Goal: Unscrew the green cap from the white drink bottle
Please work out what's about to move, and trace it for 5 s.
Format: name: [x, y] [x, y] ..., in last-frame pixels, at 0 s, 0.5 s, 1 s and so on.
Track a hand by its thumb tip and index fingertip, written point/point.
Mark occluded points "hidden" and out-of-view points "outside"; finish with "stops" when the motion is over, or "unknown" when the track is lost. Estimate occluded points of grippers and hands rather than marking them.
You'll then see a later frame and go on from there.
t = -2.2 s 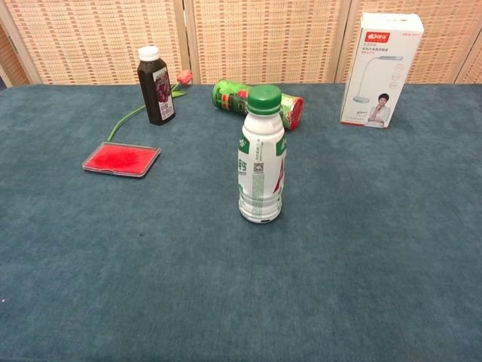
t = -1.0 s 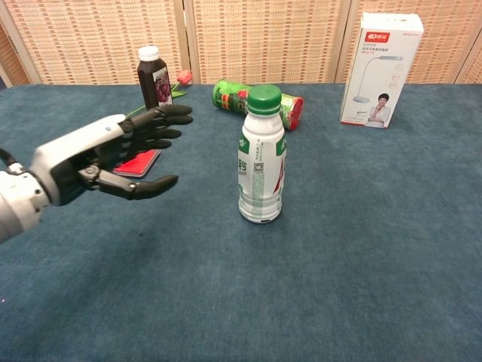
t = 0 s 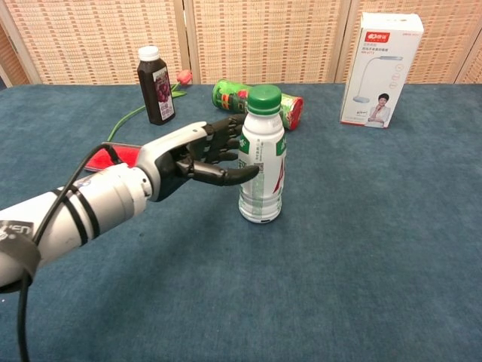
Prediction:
white drink bottle: [262, 163] [265, 165] [271, 170] [272, 174] [273, 172] [273, 170] [272, 172] [271, 177] [272, 181] stops
green bottle cap: [264, 98] [272, 101] [285, 107] [290, 109] [293, 107] [296, 106] [286, 105] [281, 108] [284, 113] [285, 117] [282, 118]
left robot hand: [258, 170]/[258, 118] [277, 170]/[276, 130] [286, 177]/[285, 145] [290, 179]/[288, 151] [291, 177]/[288, 151] [291, 176]/[288, 152] [293, 175]/[288, 154] [295, 179]/[289, 158] [298, 185]/[291, 164] [300, 190]/[292, 171] [299, 192]/[294, 174]
right robot hand: outside outside outside outside [417, 141]/[360, 99] [370, 143]/[320, 104] [348, 143]/[302, 103] [338, 143]/[292, 102] [334, 146]/[288, 103] [329, 151]/[281, 106] [319, 152]/[266, 107]

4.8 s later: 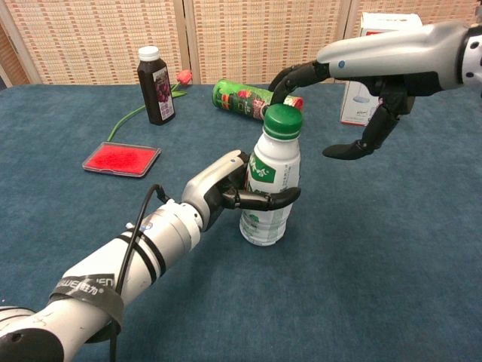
white drink bottle: [271, 184] [270, 182] [269, 182] [268, 183] [270, 183] [270, 183] [271, 183] [271, 184] [271, 183] [267, 182] [258, 181]
green bottle cap: [283, 119] [281, 116] [279, 116] [276, 115] [281, 115] [281, 116] [285, 118] [286, 112] [305, 130] [328, 158] [319, 153]
left robot hand: [300, 192]/[293, 173] [299, 192]/[295, 175] [298, 193]/[295, 178] [296, 194]/[294, 179] [298, 198]/[295, 183] [298, 198]/[295, 183] [300, 200]/[297, 185] [300, 200]/[297, 185] [300, 201]/[297, 186] [295, 200]/[293, 186] [286, 199]/[285, 184]
right robot hand: [324, 152]/[273, 108] [313, 151]/[255, 105] [322, 141]/[265, 93] [343, 149]/[286, 103] [331, 146]/[274, 101] [313, 137]/[268, 101] [292, 130]/[261, 109] [289, 129]/[265, 115] [298, 119]/[278, 107] [336, 109]/[311, 84] [398, 114]/[349, 53]

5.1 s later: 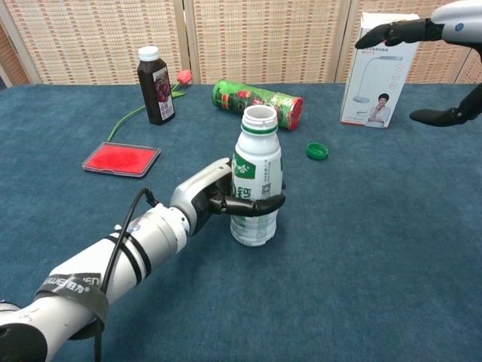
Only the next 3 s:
white drink bottle: [256, 180] [267, 184] [266, 186] [260, 184] [244, 173] [239, 162] [256, 164]
left robot hand: [285, 198]/[283, 184] [293, 207]/[286, 188] [294, 210]/[285, 178] [279, 204]/[268, 152] [220, 188]/[226, 117] [143, 182]/[158, 100] [46, 206]/[74, 116]
right robot hand: [410, 115]/[357, 47] [417, 109]/[364, 40] [417, 112]/[362, 41] [426, 110]/[370, 39] [441, 112]/[381, 40] [453, 121]/[392, 48] outside

